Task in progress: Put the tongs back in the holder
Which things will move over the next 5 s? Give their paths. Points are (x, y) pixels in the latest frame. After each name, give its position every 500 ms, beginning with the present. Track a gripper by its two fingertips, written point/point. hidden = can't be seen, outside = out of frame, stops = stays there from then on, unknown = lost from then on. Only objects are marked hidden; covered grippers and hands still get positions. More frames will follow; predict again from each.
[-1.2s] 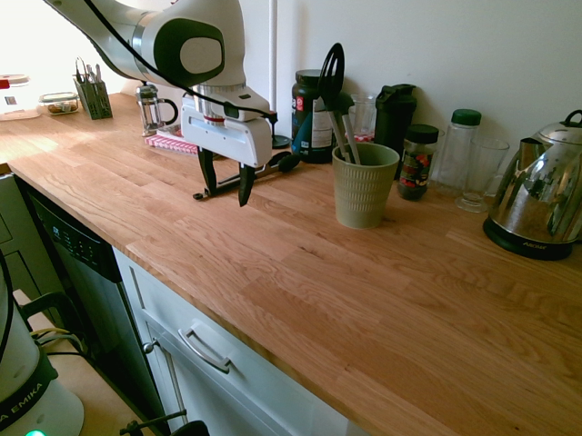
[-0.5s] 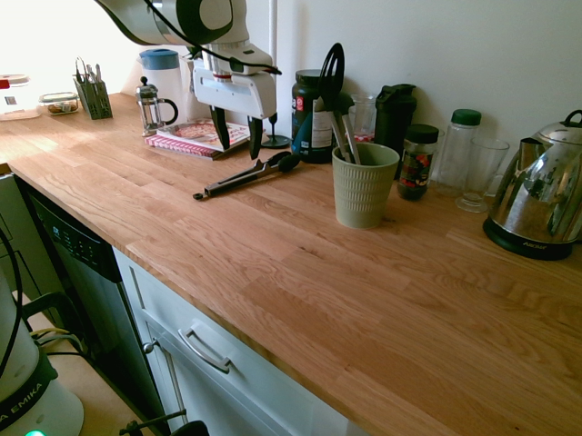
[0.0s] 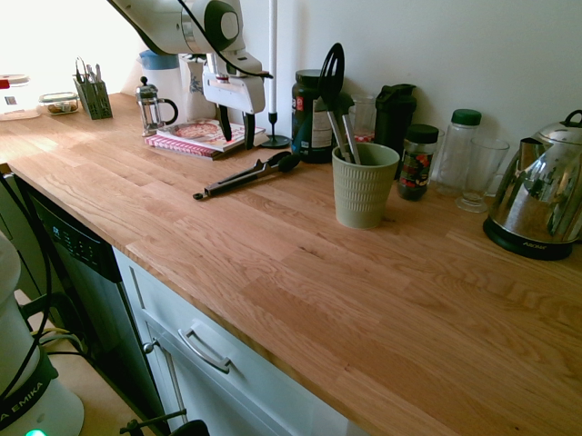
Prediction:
black-tipped metal tongs: (250, 175) (250, 175) (250, 175) (250, 175) (250, 175) (252, 174) (253, 172) (255, 166) (256, 143) (262, 109) (283, 59)
gripper: (250, 145)/(231, 138) (260, 151)/(242, 144) (269, 156)/(252, 148) (268, 168)/(251, 159) (265, 171)/(251, 163) (263, 170)/(257, 167) (261, 168)/(260, 168) (265, 158)/(265, 158) (262, 126)/(261, 126) (258, 94)/(258, 94) (272, 29)/(272, 29)

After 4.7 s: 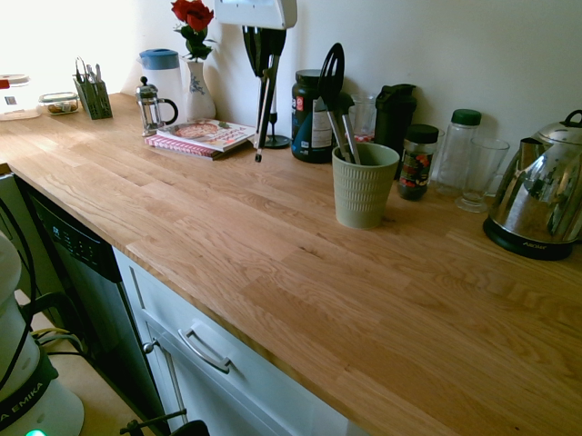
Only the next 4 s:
black-tipped metal tongs: (267, 88) (297, 34) (337, 24) (368, 43) (386, 84) (392, 118) (389, 133) (385, 135) (371, 133)
gripper: (262, 65)/(262, 65) (286, 3)/(286, 3) outside (366, 20)/(366, 20) (385, 66)/(385, 66) (389, 105)/(389, 105) (384, 117)/(384, 117) (379, 121)/(374, 120) (370, 107)/(350, 100)

